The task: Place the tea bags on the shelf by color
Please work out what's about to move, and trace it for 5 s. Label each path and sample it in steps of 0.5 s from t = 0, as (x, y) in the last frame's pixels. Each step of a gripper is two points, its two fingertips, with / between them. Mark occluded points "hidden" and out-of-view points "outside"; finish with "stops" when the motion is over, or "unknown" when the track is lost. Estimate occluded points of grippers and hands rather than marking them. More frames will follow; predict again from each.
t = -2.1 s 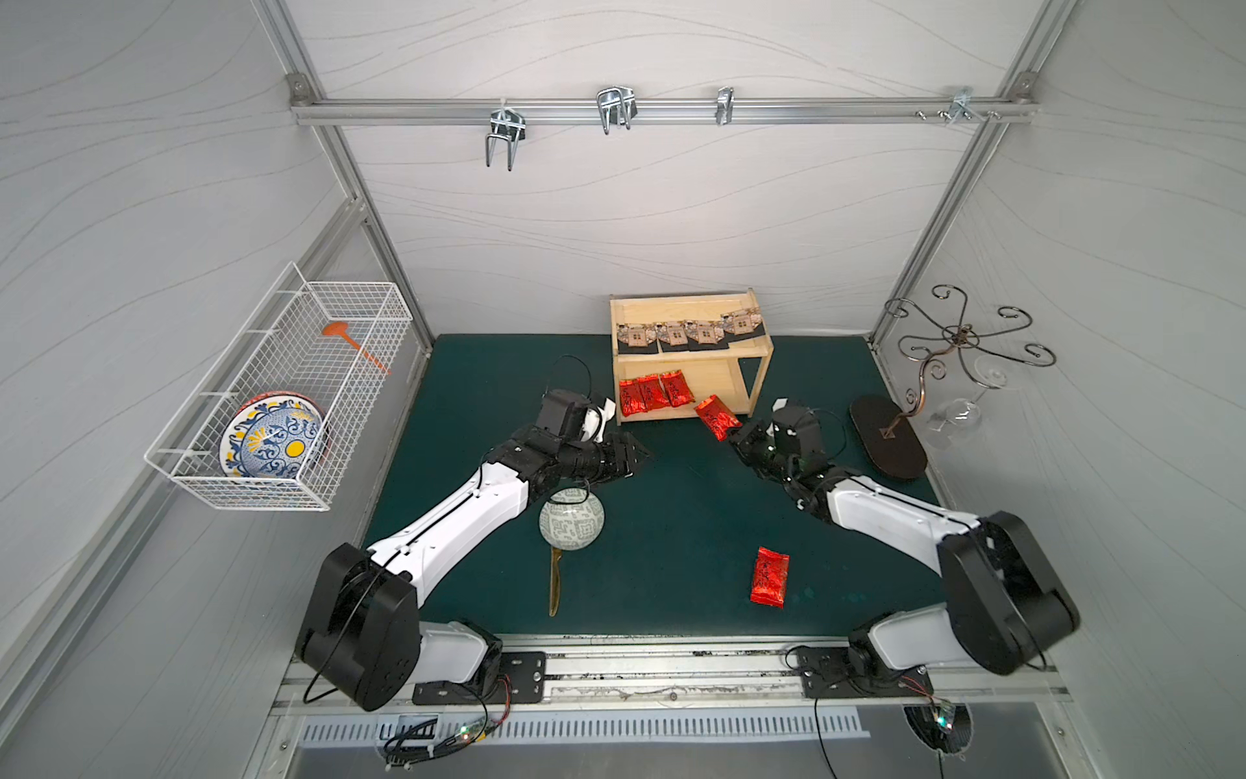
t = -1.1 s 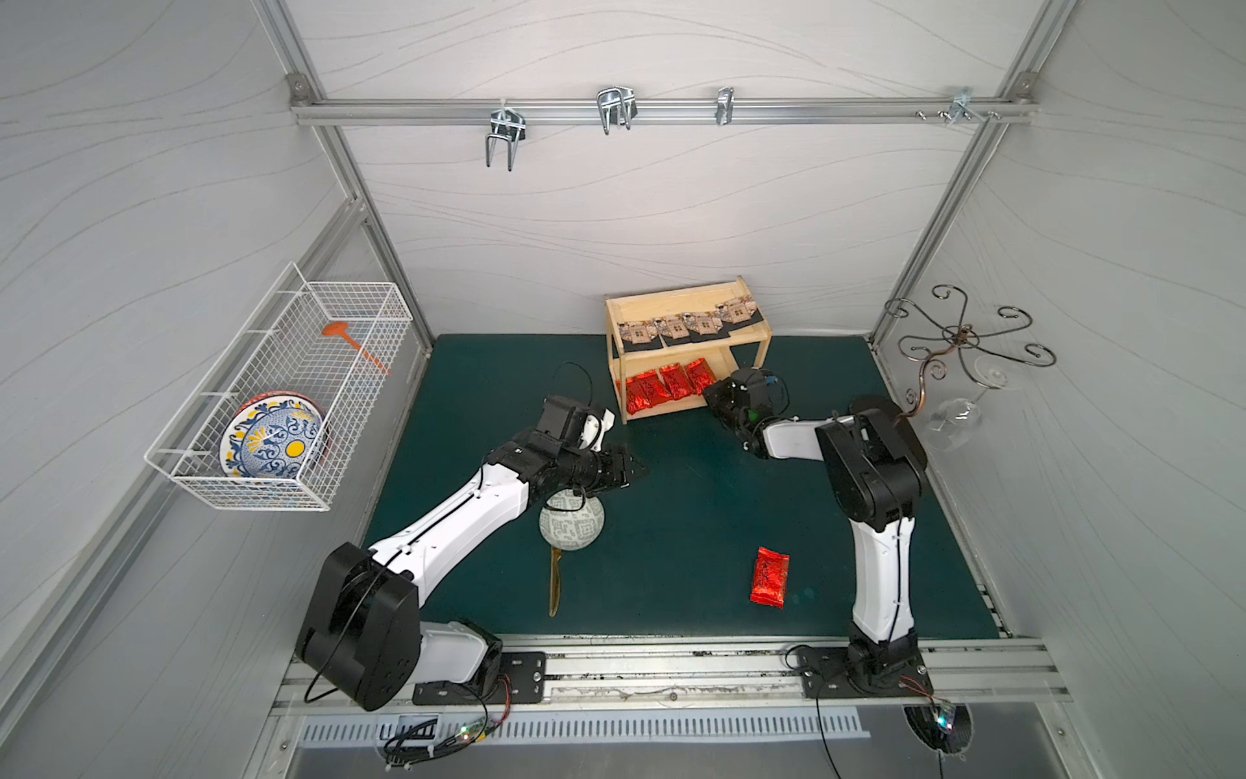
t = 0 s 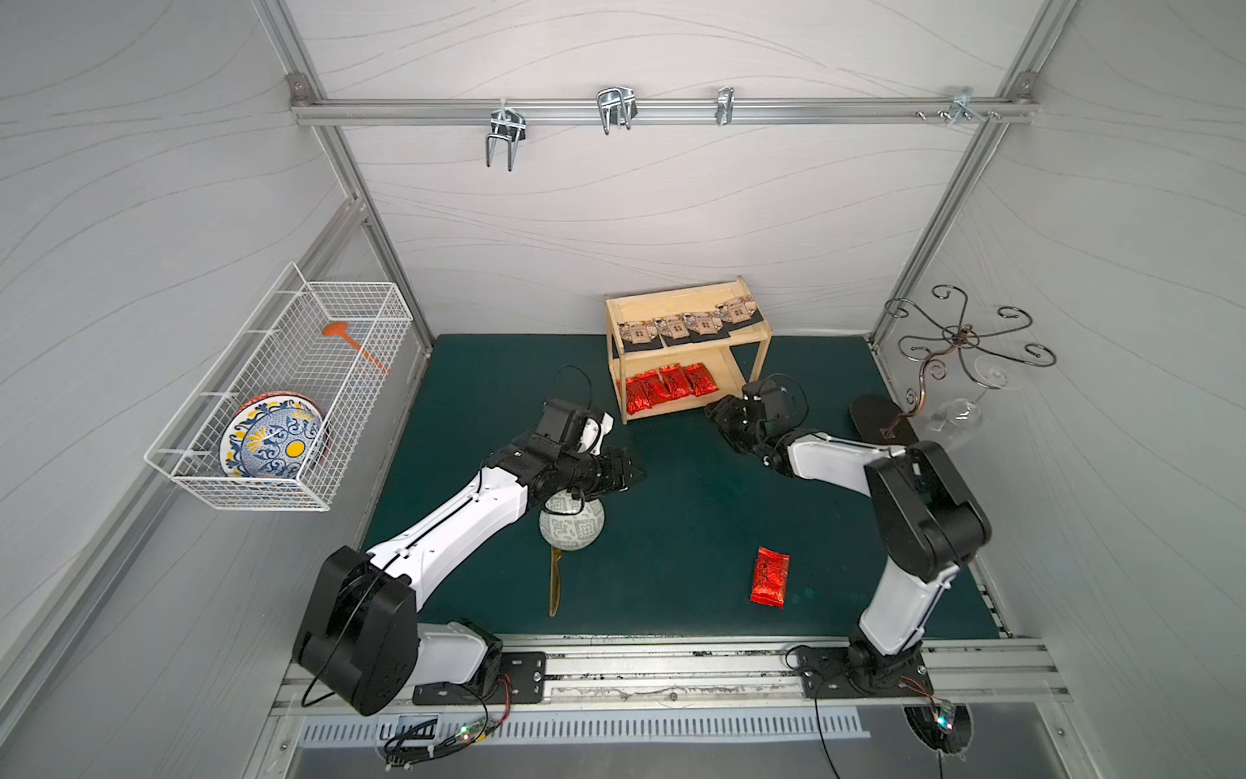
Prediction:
red tea bag: (769, 576) (769, 576) (769, 576) (769, 576) (769, 576) (767, 576) (748, 569) (713, 556) stops
left gripper: (642, 481)/(642, 467) (639, 486)/(640, 474) (642, 491)/(643, 478) (644, 497)/(644, 483) (642, 501)/(643, 488) (642, 503)/(644, 491) (643, 504)/(644, 491) (650, 510)/(651, 498) (668, 524)/(672, 513) (685, 536)/(693, 526) (686, 538)/(691, 529)
right gripper: (705, 415)/(714, 405) (718, 469)/(728, 460) (750, 530)/(763, 527) (771, 577)/(782, 572) (766, 593)/(777, 586) (752, 590)/(772, 593) (735, 576)/(754, 577) (705, 564)/(719, 557) stops

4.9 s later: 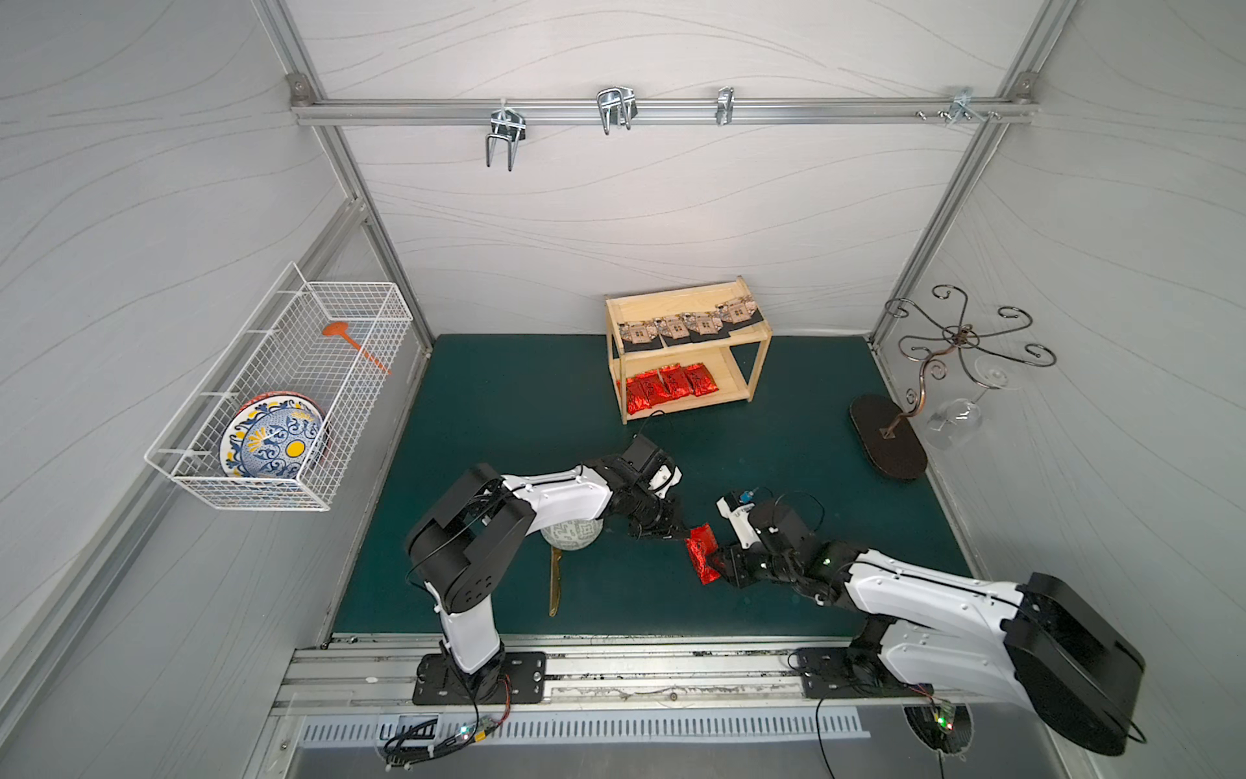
red tea bag: (705, 553) (705, 553) (701, 546) (706, 520) (713, 491) (719, 459) (724, 390) (726, 366) stops
left gripper: (685, 538)/(691, 528) (687, 543)/(693, 534) (680, 536)/(686, 527) (679, 517)/(684, 507) (679, 497)/(683, 484) (677, 477)/(679, 463) (648, 472)/(648, 458) stops
right gripper: (709, 565)/(716, 557) (709, 563)/(716, 555) (719, 553)/(722, 540) (725, 530)/(728, 518) (729, 506)/(734, 496) (734, 478)/(740, 470) (736, 407)/(742, 399) (732, 382)/(740, 374) (730, 385)/(738, 377) (727, 388)/(737, 380) (719, 403)/(727, 395)

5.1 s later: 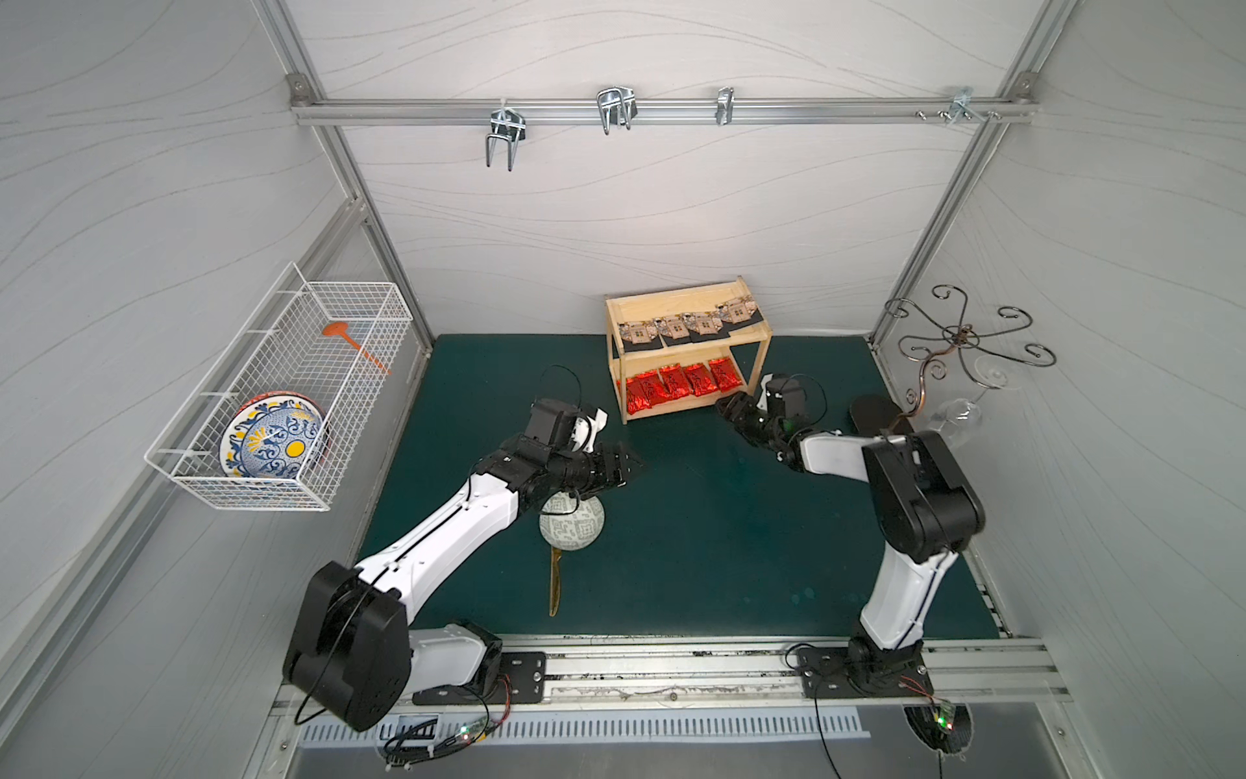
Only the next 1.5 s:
left gripper: (639, 473)/(639, 458) (559, 481)/(551, 463) (528, 483)/(524, 465) (529, 480)/(525, 463)
right gripper: (716, 407)/(724, 399) (767, 436)/(771, 419) (790, 476)/(794, 459) (785, 463)/(787, 445)

